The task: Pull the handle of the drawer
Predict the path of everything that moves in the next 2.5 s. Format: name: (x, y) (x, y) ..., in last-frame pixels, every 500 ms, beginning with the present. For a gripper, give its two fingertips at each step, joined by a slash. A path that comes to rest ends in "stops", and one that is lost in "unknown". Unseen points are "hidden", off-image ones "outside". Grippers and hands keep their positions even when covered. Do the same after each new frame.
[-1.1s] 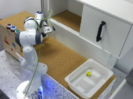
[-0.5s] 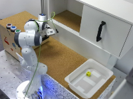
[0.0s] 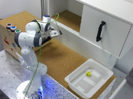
wooden drawer with black handle: (37, 39) (39, 40) (41, 41) (42, 42) stops
gripper: (46, 39)/(46, 39) (49, 40)/(49, 40) (51, 41)/(51, 41) (52, 42)/(52, 42) (52, 38)/(49, 40) (53, 32)/(47, 36)

